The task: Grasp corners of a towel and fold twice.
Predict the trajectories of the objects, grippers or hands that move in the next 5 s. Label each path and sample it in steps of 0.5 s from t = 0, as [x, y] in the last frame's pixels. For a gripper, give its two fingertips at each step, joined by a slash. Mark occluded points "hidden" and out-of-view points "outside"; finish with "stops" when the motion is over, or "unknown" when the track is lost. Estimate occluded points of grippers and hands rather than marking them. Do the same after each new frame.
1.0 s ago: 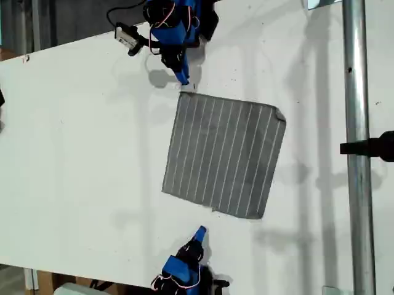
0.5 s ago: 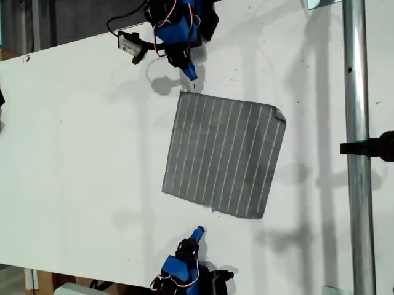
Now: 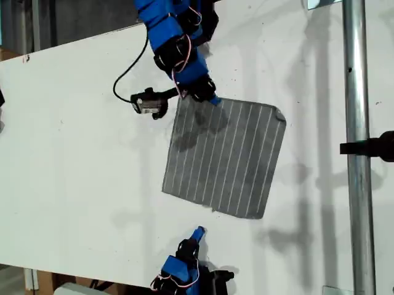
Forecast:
gray striped towel: [223, 154] [223, 154] [223, 154] [223, 154] [223, 154] [223, 154] [223, 154] [223, 154] [223, 154] [215, 152] [201, 149]
right gripper: [217, 104]/[218, 101] [260, 120]/[254, 112] [274, 125]/[266, 113] [273, 123]/[270, 116] [271, 121]/[270, 117] [271, 121]/[270, 117] [271, 121]/[270, 117] [272, 122]/[271, 118] [273, 125]/[273, 120] [253, 121]/[253, 117] [218, 114]/[219, 110]
left gripper: [201, 226]/[204, 229] [202, 227]/[205, 230] [202, 227]/[206, 230] [202, 227]/[206, 230] [193, 227]/[197, 231] [238, 204]/[240, 209] [261, 197]/[253, 209] [262, 197]/[254, 210] [250, 202]/[249, 210] [226, 199]/[229, 204] [195, 191]/[197, 195]

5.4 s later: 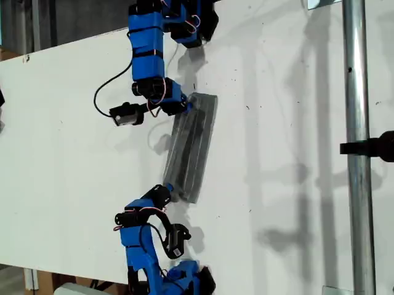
gray striped towel: [190, 147] [195, 150] [195, 154] [194, 155] [193, 158] [195, 137] [199, 138] [197, 149] [196, 159] stops
right gripper: [190, 109]/[191, 105] [209, 113]/[206, 106] [206, 109]/[206, 86] [203, 115]/[210, 87] [199, 131]/[208, 105] [201, 101]/[203, 92] [203, 114]/[204, 109] [195, 152]/[196, 148] [171, 171]/[174, 168] [179, 116]/[182, 113] [189, 81]/[192, 79]
left gripper: [170, 185]/[172, 188] [194, 189]/[194, 195] [193, 202]/[194, 206] [197, 211]/[199, 215] [200, 216]/[203, 219] [197, 225]/[200, 228] [196, 226]/[199, 230] [196, 226]/[200, 230] [197, 224]/[201, 228] [193, 222]/[196, 225] [192, 222]/[195, 225]

